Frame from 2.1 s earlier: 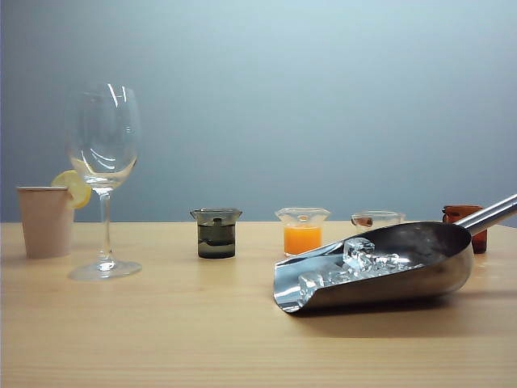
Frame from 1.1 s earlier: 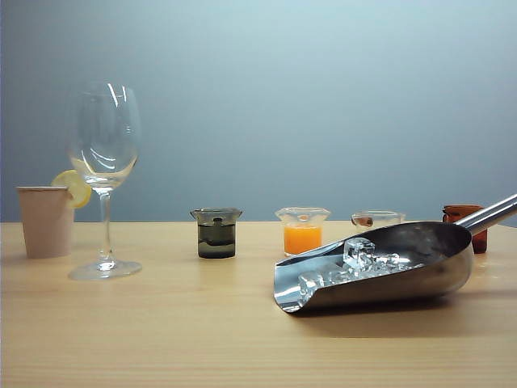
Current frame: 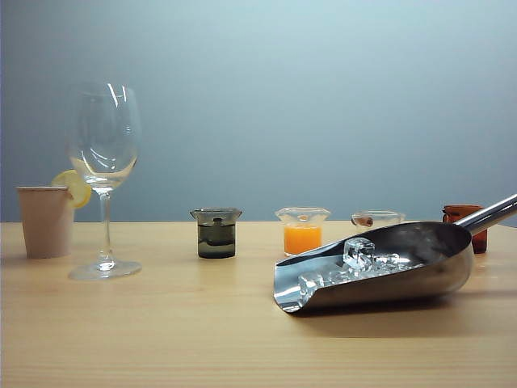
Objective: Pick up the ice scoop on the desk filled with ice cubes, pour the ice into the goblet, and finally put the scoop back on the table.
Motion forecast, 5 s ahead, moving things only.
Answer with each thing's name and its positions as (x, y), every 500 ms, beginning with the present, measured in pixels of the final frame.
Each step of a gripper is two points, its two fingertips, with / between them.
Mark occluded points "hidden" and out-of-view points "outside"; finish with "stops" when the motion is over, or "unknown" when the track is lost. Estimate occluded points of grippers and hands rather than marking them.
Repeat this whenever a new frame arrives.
metal ice scoop: (388, 264) (387, 264) (389, 264) (389, 264) (397, 266) (403, 262) (383, 217) (339, 149) (288, 54) (240, 42) (188, 56)
pile of clear ice cubes: (358, 271) (357, 272) (359, 272) (359, 272) (365, 275) (372, 278) hidden hidden hidden hidden hidden
robot's left gripper: outside outside (88, 5)/(88, 5) (87, 8)/(87, 8) (87, 8)/(87, 8) (83, 14)/(83, 14) outside outside outside outside outside
robot's right gripper: outside (481, 159)/outside (469, 195)/(507, 245) (461, 191)/(494, 239) (466, 217)/(493, 254) (473, 218)/(479, 228) (469, 217)/(474, 227) (410, 156)/(413, 165) (362, 70)/(365, 78) (311, 61)/(313, 69) (263, 78)/(264, 86)

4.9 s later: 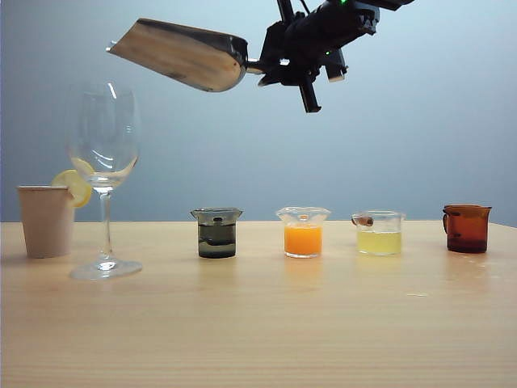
metal ice scoop: (187, 55) (189, 62) (190, 69) (191, 74) (191, 79) (187, 73) (180, 60) (184, 65) (189, 69) stops
pile of clear ice cubes: hidden hidden hidden hidden hidden hidden hidden hidden (149, 79) (115, 107) (102, 143)
robot's right gripper: (263, 76)/(265, 84) (262, 79)/(265, 87) (263, 78)/(265, 85) (260, 78)/(263, 86) (259, 79)/(262, 87) (258, 64)/(260, 72) (255, 57)/(257, 65) (249, 59)/(252, 66) (249, 58)/(253, 65) (250, 54)/(253, 61) (250, 53)/(254, 61)

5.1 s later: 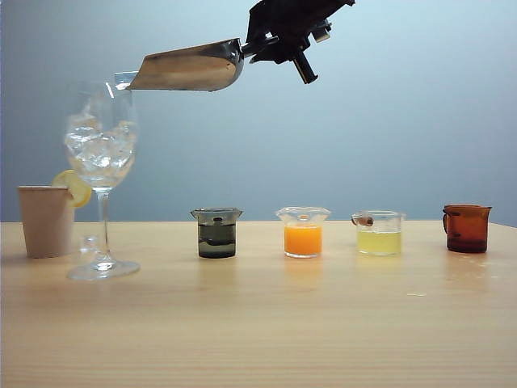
metal ice scoop: (189, 65) (191, 67) (228, 47) (361, 25) (464, 55) (513, 86) hidden hidden hidden hidden hidden
robot's right gripper: (250, 53)/(254, 61) (250, 52)/(253, 59) (269, 41)/(272, 49) (404, 13)/(408, 20) (505, 41)/(509, 47) outside outside outside outside outside outside

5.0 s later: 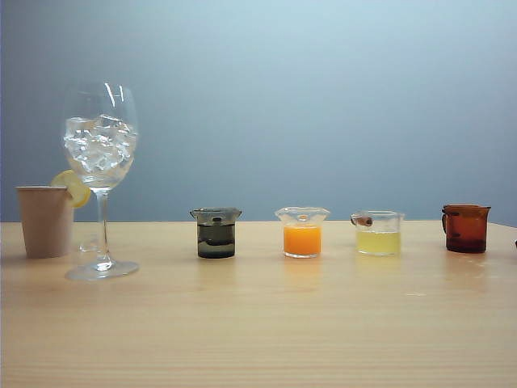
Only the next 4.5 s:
robot's left gripper: outside outside outside outside outside outside (4, 175)/(4, 175) (7, 174)/(7, 174) outside outside
robot's right gripper: outside outside outside (501, 0)/(504, 2) outside outside outside outside outside outside

